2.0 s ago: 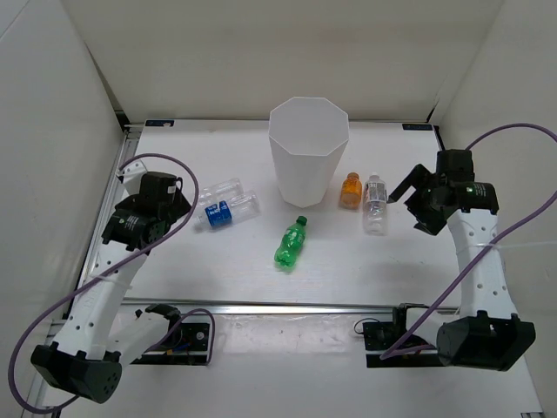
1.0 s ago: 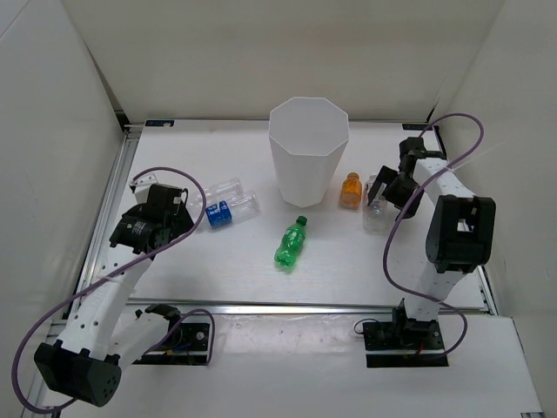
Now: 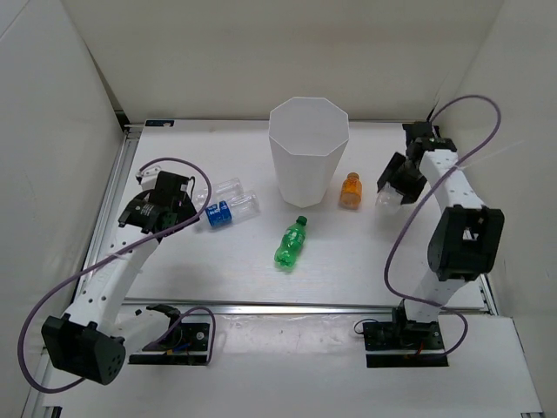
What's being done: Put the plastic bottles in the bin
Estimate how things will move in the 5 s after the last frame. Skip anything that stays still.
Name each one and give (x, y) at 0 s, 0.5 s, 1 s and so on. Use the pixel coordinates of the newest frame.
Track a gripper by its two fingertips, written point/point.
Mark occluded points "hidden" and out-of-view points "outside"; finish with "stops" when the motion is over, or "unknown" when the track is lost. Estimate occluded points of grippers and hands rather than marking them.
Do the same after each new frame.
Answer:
clear bottle with white label: (393, 185) (349, 64) hidden hidden (303, 168) hidden (307, 172) (307, 172) hidden hidden hidden
orange bottle: (351, 192) (351, 192) (351, 192) (351, 192) (351, 192) (352, 192) (374, 151) (340, 78) hidden hidden hidden
robot's left gripper: (156, 232)/(186, 218) (165, 228)/(193, 214) (166, 221)/(194, 206) (169, 224)/(197, 208) (174, 229)/(201, 213) (174, 231)/(201, 215) (175, 232)/(202, 217) (184, 218)/(213, 207) (217, 206)/(244, 216) (212, 203)/(234, 218) (216, 206)/(233, 218)
robot's right gripper: (380, 192)/(399, 202) (334, 85)/(355, 94) (307, 117)/(334, 126) (379, 143)/(401, 164) (358, 176)/(378, 193) (342, 187)/(361, 200) (364, 162)/(380, 174) (313, 86)/(331, 101) (328, 100)/(348, 118) (333, 121)/(354, 137) (345, 127)/(366, 142)

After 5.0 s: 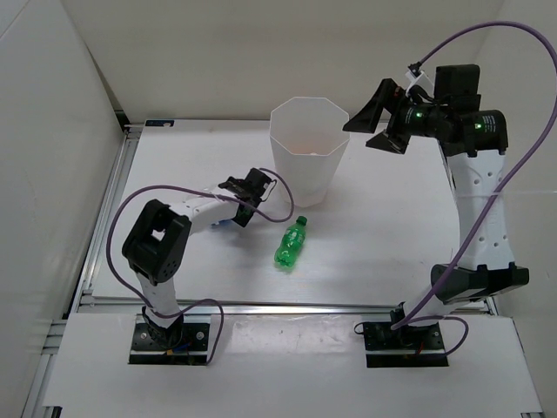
clear bottle with blue label: (228, 211) (228, 210) (229, 210) (229, 207) (230, 198) (246, 122) (298, 129) (300, 149) stops
clear unlabelled bottle: (209, 194) (201, 185) (203, 186) (203, 186) (201, 185) (204, 189) stops
robot's left gripper: (216, 206)/(233, 218) (217, 204)/(232, 213) (215, 200)/(238, 213) (220, 201)/(238, 209) (220, 203)/(239, 207) (229, 102)/(254, 100) (295, 101)/(320, 106) (199, 97)/(233, 102) (182, 148)/(209, 151) (190, 163)/(216, 164) (204, 177)/(228, 178)
robot's right gripper: (345, 127)/(366, 142) (345, 132)/(366, 147) (343, 135)/(364, 150) (343, 137)/(364, 153) (338, 139)/(358, 155) (331, 136)/(351, 151) (350, 127)/(370, 143) (356, 139)/(375, 155) (351, 151)/(368, 169) (355, 156)/(371, 175) (358, 154)/(374, 173)

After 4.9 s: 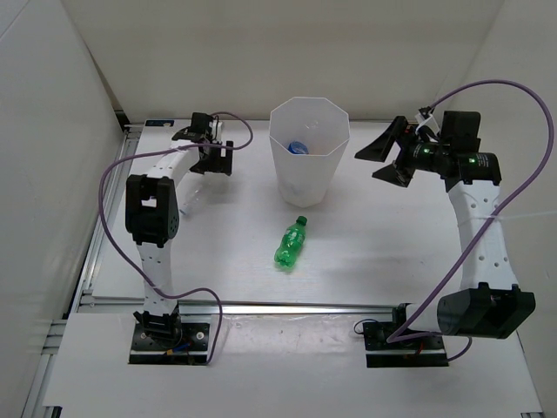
clear bottle with blue label: (299, 152) (299, 152) (299, 152) (299, 152) (299, 152) (298, 152) (288, 144) (282, 139) stops
clear unlabelled bottle: (200, 190) (210, 197) (225, 126) (269, 105) (310, 143) (315, 146) (302, 138) (294, 133) stops
green bottle: (291, 243) (291, 243) (291, 243) (291, 243) (291, 243) (291, 243) (291, 243) (295, 247) (272, 281) (253, 302) (243, 302)
white octagonal bin: (308, 152) (308, 152) (308, 152) (308, 152) (308, 152) (308, 152) (295, 144) (288, 139) stops
robot's left gripper: (204, 173)/(228, 174) (212, 186)/(226, 186) (206, 110)/(222, 108) (292, 50)/(310, 51) (271, 97)/(302, 104) (151, 166)/(187, 155) (148, 191)/(184, 182) (145, 199)/(182, 191) (150, 199)/(186, 192) (166, 201)/(200, 196) (237, 247)/(261, 251)
robot's right gripper: (357, 154)/(373, 173) (360, 156)/(375, 175) (360, 158)/(376, 178) (362, 163)/(378, 182) (366, 171)/(383, 189) (313, 225)/(336, 237) (279, 237)/(307, 242) (287, 248)/(301, 251) (296, 198)/(302, 200) (293, 128)/(317, 139) (316, 140)/(342, 151)

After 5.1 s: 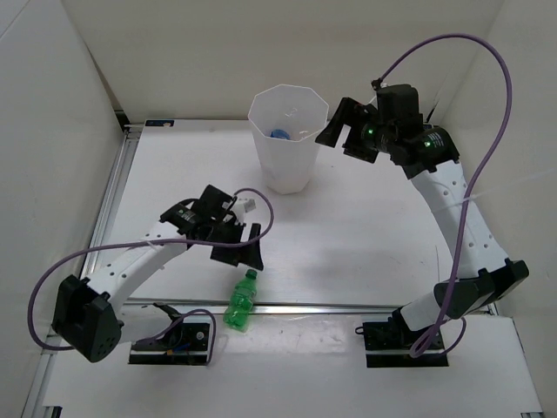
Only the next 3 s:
green bottle: (241, 301) (247, 306) (245, 307) (270, 216) (287, 103) (287, 119) (296, 123)
robot's left gripper: (238, 264)/(262, 267) (232, 297)/(257, 299) (243, 308)/(262, 310) (275, 182)/(296, 186) (279, 69)/(301, 72) (247, 97)/(277, 98) (130, 173)/(163, 158)
robot's right gripper: (319, 139)/(345, 150) (324, 144)/(351, 156) (348, 145)/(375, 159) (365, 151)/(390, 167) (372, 152)/(397, 168) (376, 162)/(401, 179) (369, 173)/(393, 192)

